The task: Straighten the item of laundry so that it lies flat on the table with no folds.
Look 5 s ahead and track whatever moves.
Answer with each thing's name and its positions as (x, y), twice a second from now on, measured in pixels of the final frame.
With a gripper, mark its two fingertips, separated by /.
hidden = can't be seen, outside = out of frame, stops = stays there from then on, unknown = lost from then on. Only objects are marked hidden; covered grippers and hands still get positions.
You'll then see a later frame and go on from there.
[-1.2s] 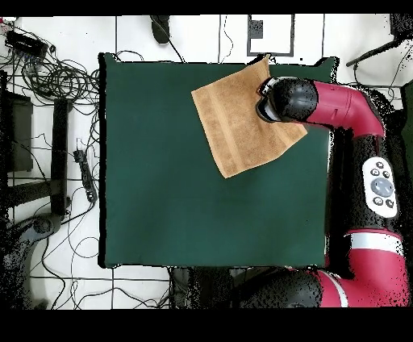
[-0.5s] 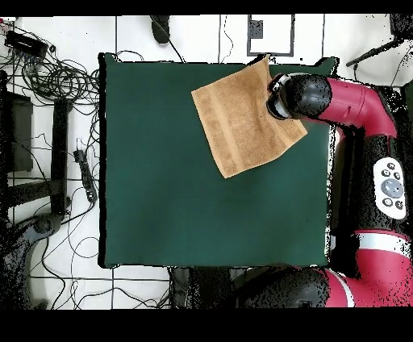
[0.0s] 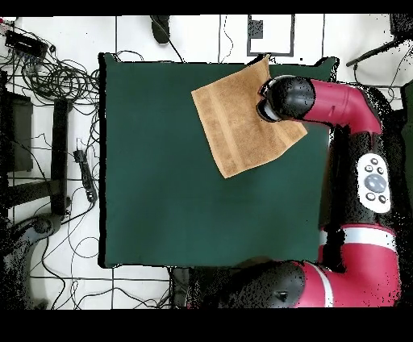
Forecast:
gripper: (274, 94)/(285, 103) (250, 102)/(260, 109) (232, 114)/(242, 121) (234, 111)/(243, 118) (233, 111)/(242, 118) (230, 112)/(239, 121) (225, 116)/(234, 124) (220, 121)/(228, 130) (213, 127)/(221, 136) (205, 132)/(214, 141) (221, 125)/(230, 133)

